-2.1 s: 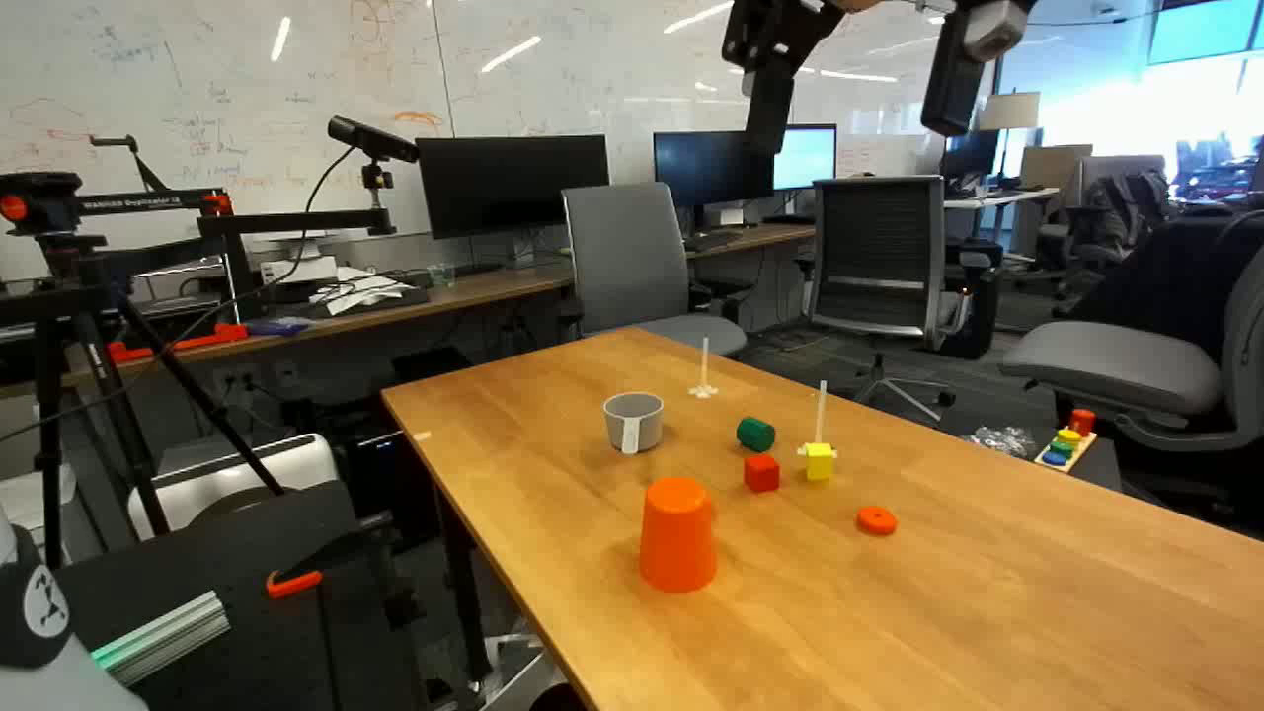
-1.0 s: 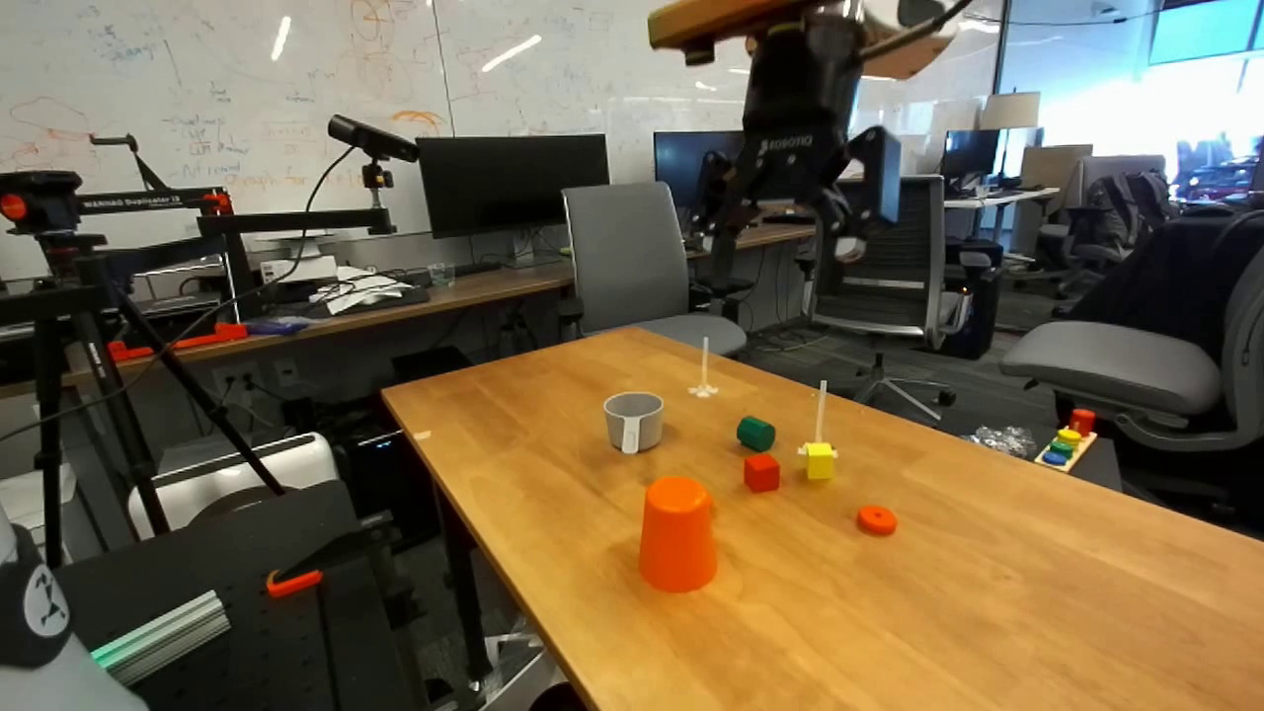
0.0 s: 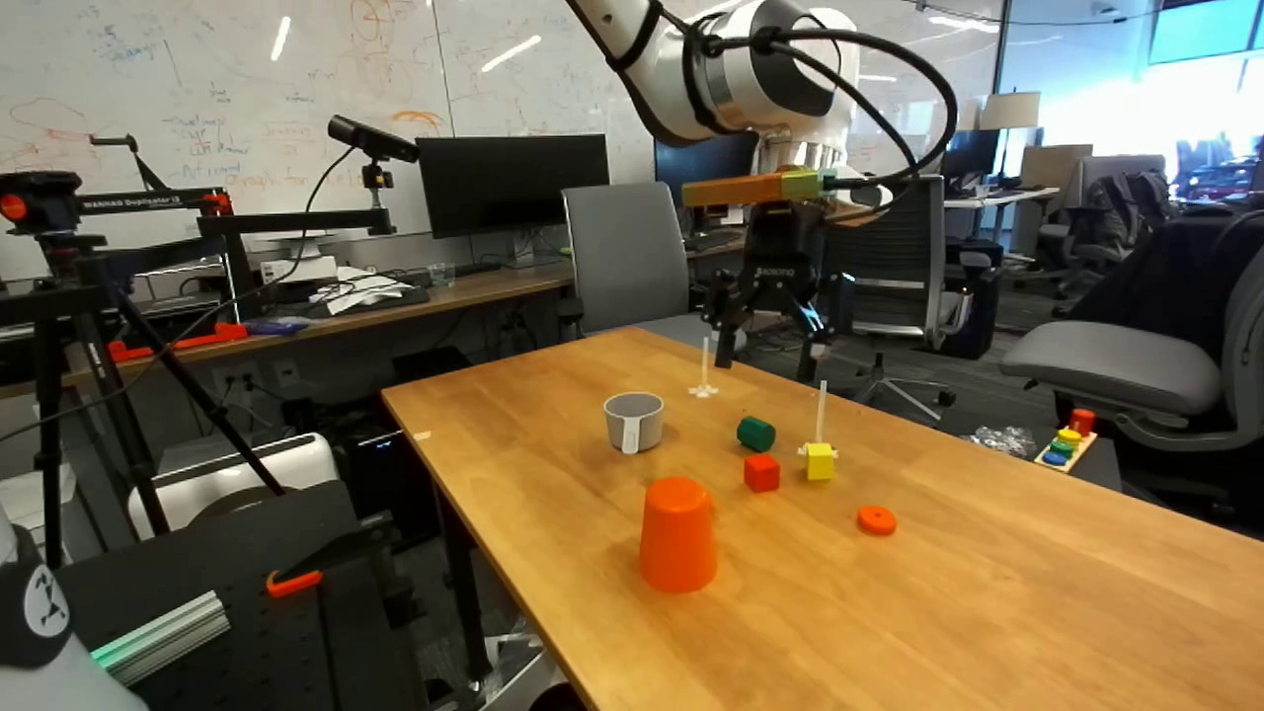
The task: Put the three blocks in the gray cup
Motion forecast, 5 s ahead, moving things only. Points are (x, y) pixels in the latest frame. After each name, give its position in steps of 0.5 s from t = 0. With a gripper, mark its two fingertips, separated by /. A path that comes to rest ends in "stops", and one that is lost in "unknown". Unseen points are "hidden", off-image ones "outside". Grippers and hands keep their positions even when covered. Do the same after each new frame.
green block: (756, 434) (756, 434) (756, 434) (756, 434) (755, 432) (749, 424) (727, 377) (695, 348) (670, 359) hidden hidden
gripper: (805, 384)/(728, 371) (770, 435)/(701, 417) (778, 427)/(715, 413) (794, 431)/(734, 417) (770, 437)/(718, 422) (758, 437)/(733, 430) (742, 389)/(717, 381) (711, 359)/(686, 350) (682, 372)/(658, 359) (641, 376)/(618, 362) (637, 391)/(602, 366)

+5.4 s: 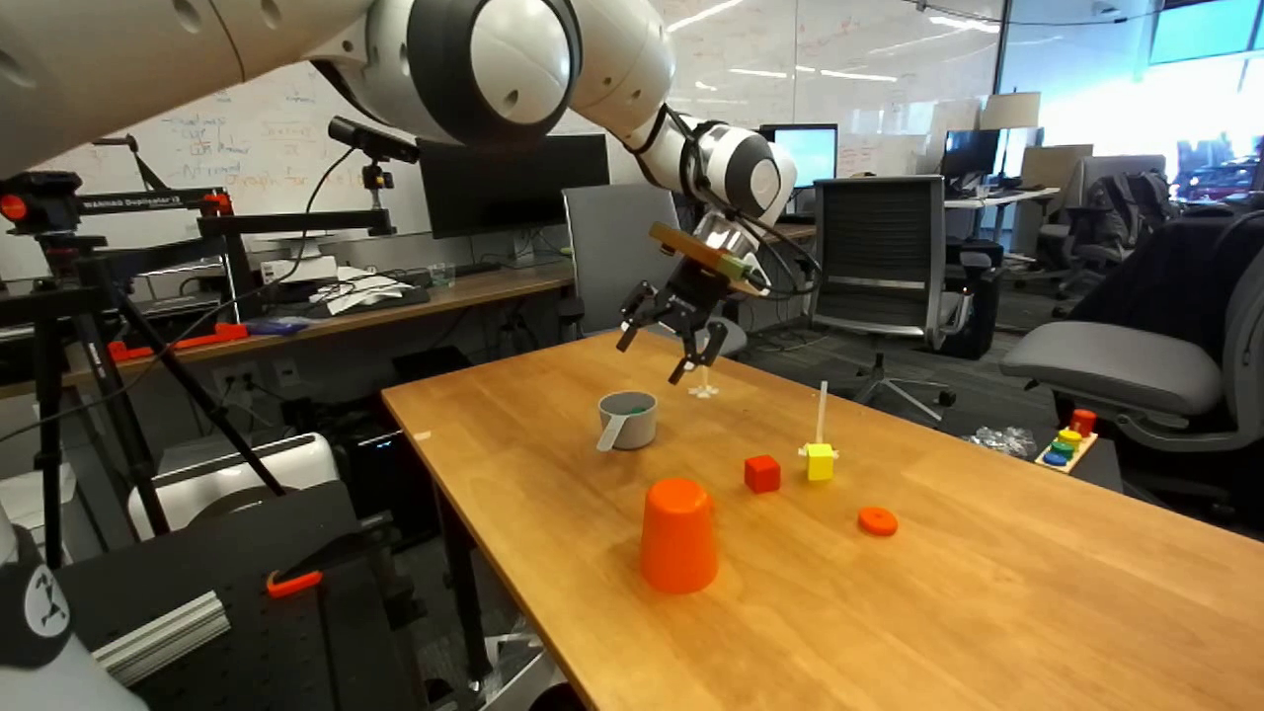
red block: (762, 472) (762, 472) (762, 472) (762, 472) (753, 469) (745, 466) (725, 445) (688, 410) (650, 376) (622, 396) (614, 409)
gripper: (670, 384)/(621, 353) (760, 365)/(702, 348) (787, 413)/(727, 400) (795, 455)/(735, 438) (791, 468)/(734, 448) (755, 481)/(723, 464) (745, 449)/(727, 437) (689, 376)/(672, 367) (650, 377)/(633, 368) (661, 387)/(624, 367) (736, 375)/(684, 352)

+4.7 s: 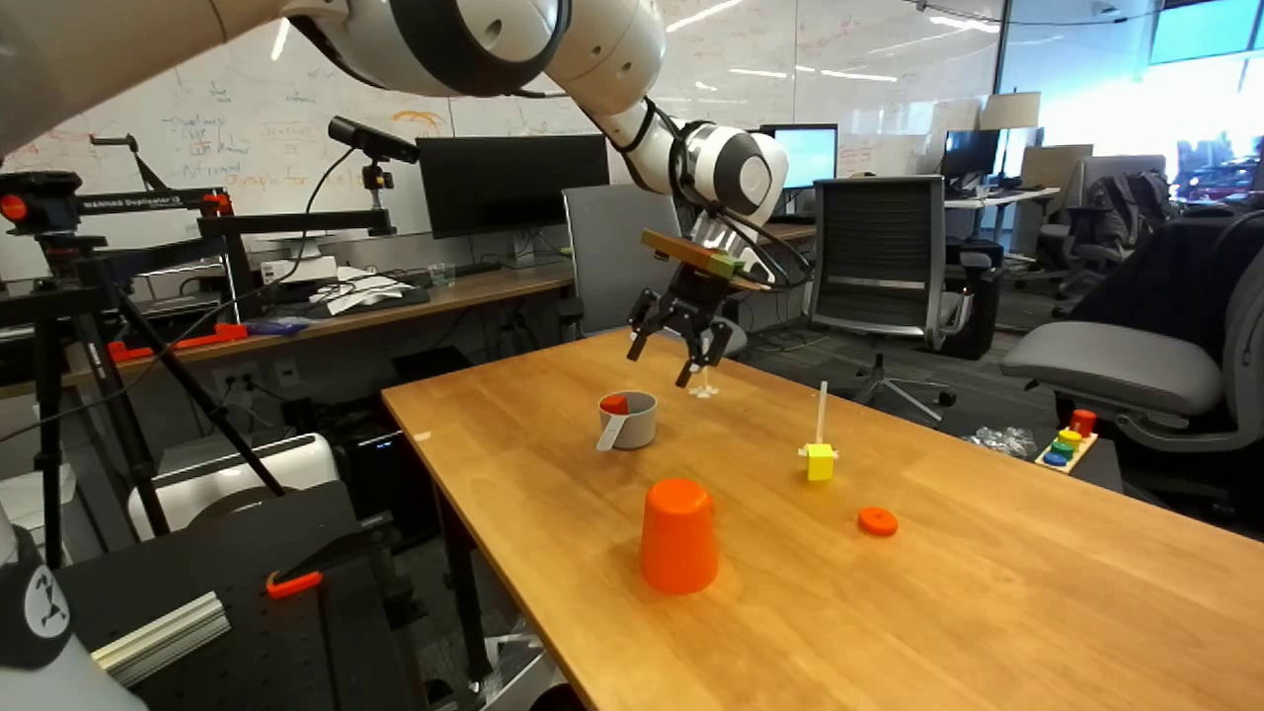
yellow block: (820, 462) (820, 462) (820, 462) (820, 462) (820, 462) (819, 462) (811, 458) (760, 441) (709, 424) (670, 400) (647, 370)
gripper: (680, 386)/(635, 362) (765, 372)/(708, 351) (841, 388)/(777, 370) (850, 434)/(793, 412) (834, 464)/(781, 440) (832, 465)/(780, 442) (827, 469)/(793, 454) (806, 465)/(787, 457) (718, 438)/(702, 430) (683, 409)/(667, 403) (659, 375)/(642, 370)

